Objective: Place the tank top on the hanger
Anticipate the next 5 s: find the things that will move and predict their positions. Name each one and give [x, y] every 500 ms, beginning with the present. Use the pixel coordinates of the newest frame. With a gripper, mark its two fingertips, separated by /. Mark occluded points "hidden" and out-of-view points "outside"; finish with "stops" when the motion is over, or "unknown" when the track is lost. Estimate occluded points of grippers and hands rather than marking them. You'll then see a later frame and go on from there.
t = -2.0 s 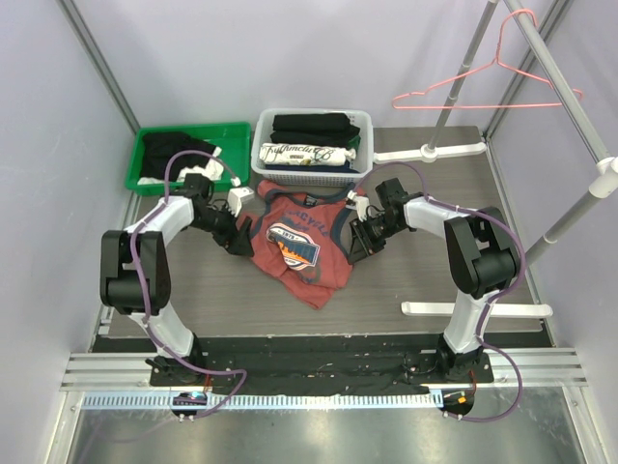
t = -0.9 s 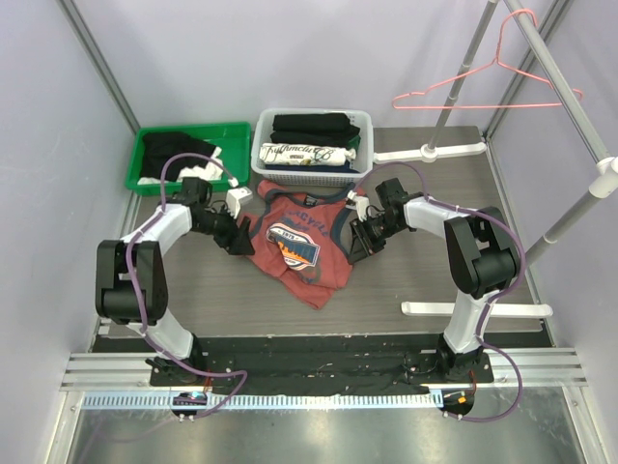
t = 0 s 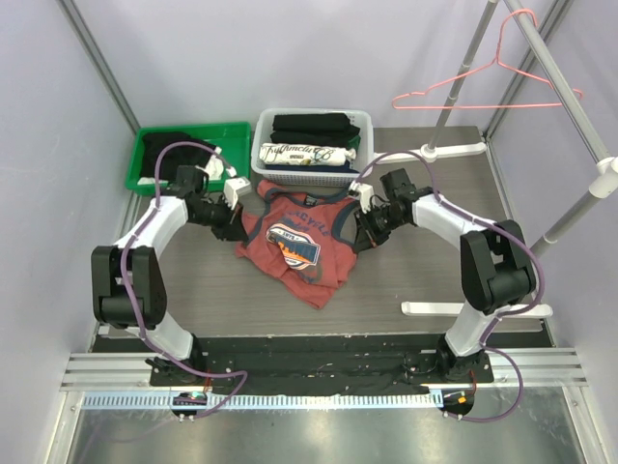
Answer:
red tank top: [302, 239] [302, 239] [302, 239] [302, 239] [302, 239] [301, 237] [299, 213] [301, 189] [303, 166] [300, 132] [297, 146]
robot's left gripper: [247, 238]/[248, 238] [246, 241]/[252, 248] [248, 243]/[252, 248] [249, 245]/[251, 247] [249, 243]/[250, 243] [234, 195]/[234, 195] [210, 144]/[211, 145] [187, 133]/[188, 134] [180, 110]/[180, 111] [153, 92]/[154, 93] [164, 89]/[165, 90]
robot's right gripper: [355, 250]/[355, 250] [357, 247]/[357, 247] [357, 248]/[357, 248] [358, 248]/[358, 248] [360, 245]/[360, 245] [369, 200]/[369, 200] [376, 137]/[377, 137] [419, 95]/[419, 95] [408, 88]/[408, 87] [448, 69]/[448, 69] [431, 70]/[431, 70]

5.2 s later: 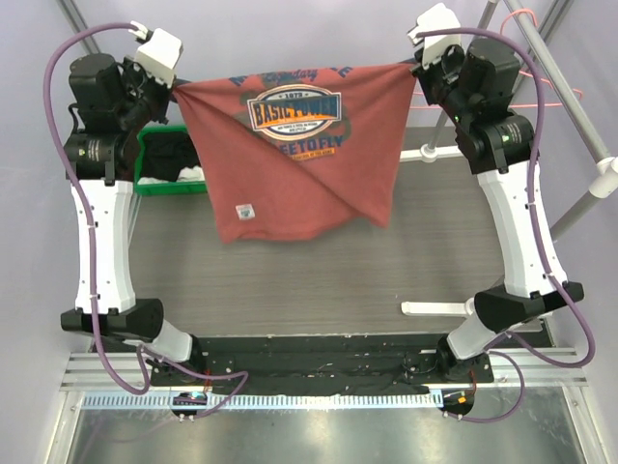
red tank top: [296, 150] [304, 179] [308, 203] [311, 226] [314, 246] [313, 247] [313, 247] [314, 247] stops
robot's left gripper: [165, 83]/[166, 84] [207, 169]/[207, 169] [228, 268]/[228, 268] [226, 273]/[226, 273] [223, 257]/[230, 282] [227, 210]/[239, 239] [248, 208]/[260, 228] [250, 202]/[262, 221] [246, 191]/[263, 210] [245, 175]/[266, 194] [234, 167]/[259, 184]
robot's right gripper: [427, 63]/[427, 63] [404, 169]/[404, 169] [398, 264]/[399, 264] [402, 271]/[402, 271] [398, 278]/[403, 266] [379, 232]/[393, 211] [366, 227]/[377, 220] [366, 218]/[378, 210] [376, 190]/[390, 183] [379, 187]/[394, 180] [372, 193]/[393, 182]

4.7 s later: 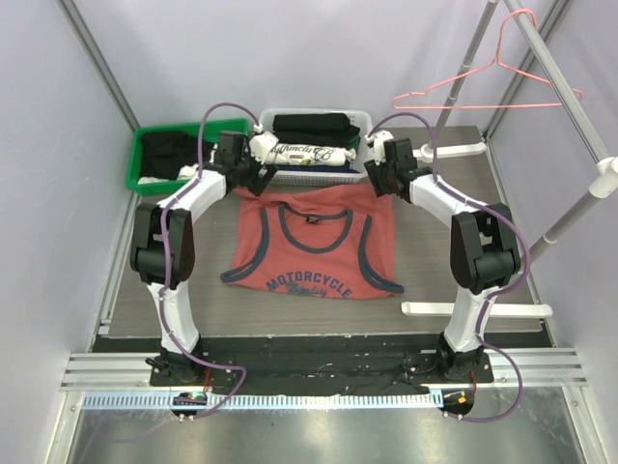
robot's left gripper: [240, 166]/[263, 185] [234, 163]/[259, 181] [254, 112]/[282, 137] [320, 73]/[342, 102] [359, 83]/[373, 109] [391, 86]/[405, 116] [390, 88]/[406, 115] [396, 95]/[407, 115] [404, 106]/[407, 113] [408, 117]/[408, 117] [409, 109]/[409, 109]
robot's right gripper: [378, 188]/[393, 180] [367, 188]/[393, 172] [383, 190]/[409, 160] [409, 255]/[431, 226] [418, 257]/[441, 229] [417, 255]/[440, 228] [414, 256]/[437, 229] [414, 256]/[437, 229] [413, 256]/[437, 229] [414, 257]/[438, 230] [414, 252]/[439, 225]

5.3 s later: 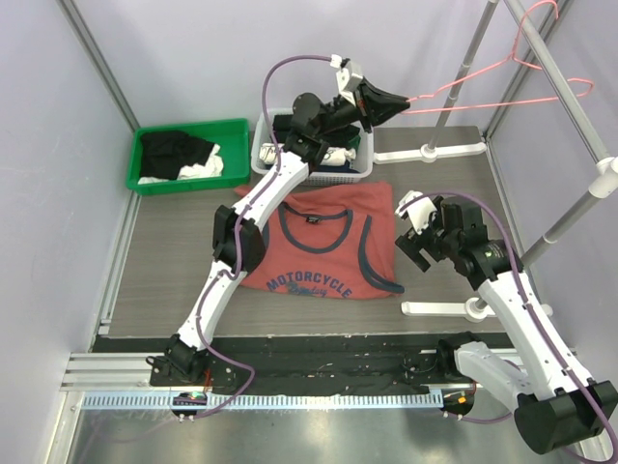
pink wire hanger: [502, 78] [488, 60] [439, 73] [389, 86] [370, 112] [354, 141] [343, 162] [345, 157] [347, 151] [349, 148] [353, 146]
robot's left gripper: [408, 103]/[408, 103] [391, 85]/[391, 86] [361, 79]/[361, 79] [320, 94]/[320, 94] [287, 128]/[287, 128] [263, 161]/[263, 161] [263, 160]/[263, 161] [265, 148]/[265, 149] [269, 154]/[269, 155] stops
robot's right gripper: [415, 252]/[439, 225] [412, 241]/[438, 213] [408, 224]/[434, 195] [402, 211]/[428, 180] [400, 188]/[429, 155] [375, 174]/[398, 144] [360, 145]/[381, 130] [354, 132]/[375, 124] [351, 116]/[373, 108] [353, 112]/[373, 106] [354, 112]/[366, 108]

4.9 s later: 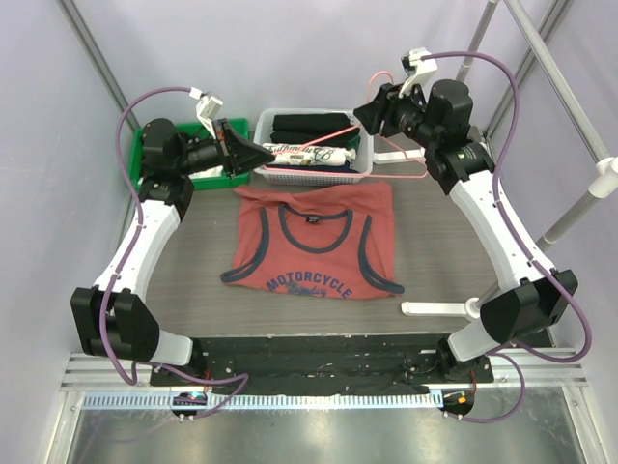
pink wire hanger: [352, 147] [354, 144] [361, 146] [380, 158] [392, 161] stops
robot's left gripper: [273, 155]/[273, 155] [273, 155]/[274, 155] [266, 151]/[277, 165] [252, 165]/[273, 179] [263, 208]/[280, 212] [262, 213]/[281, 215] [258, 219]/[279, 219] [261, 219]/[281, 219] stops
robot's right gripper: [355, 112]/[368, 107] [358, 110]/[359, 109] [365, 114]/[367, 113] [385, 131]/[387, 130] [400, 130]/[402, 129] stops

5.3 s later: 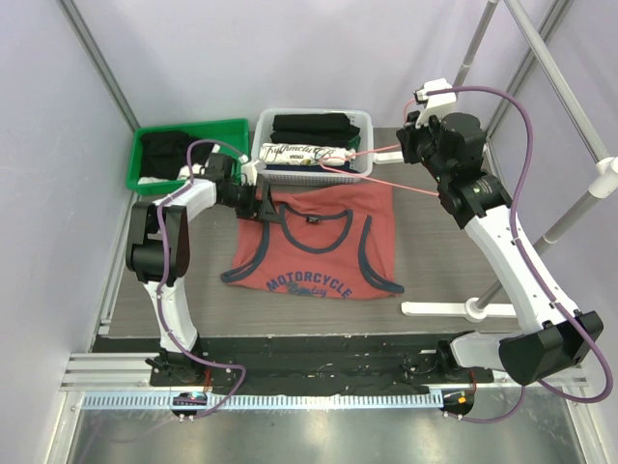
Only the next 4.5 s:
pink wire hanger: [394, 162] [394, 163] [394, 163] [394, 164] [391, 165] [387, 170] [379, 186] [372, 196] [365, 198] [351, 195]
robot's left gripper: [264, 220]/[280, 221] [267, 216]/[279, 217] [265, 218]/[280, 219] [267, 221]/[278, 222] [270, 223]/[275, 223] [274, 219]/[275, 219] [277, 197]/[277, 197] [277, 196]/[277, 196] stops
robot's right gripper: [401, 132]/[403, 132] [401, 132]/[403, 132] [400, 132]/[402, 132] [399, 133]/[402, 132] [398, 133]/[401, 133] [389, 139]/[391, 139] [377, 161]/[379, 161] [367, 170]/[369, 169] [359, 173]/[360, 173] [344, 174]/[345, 173]

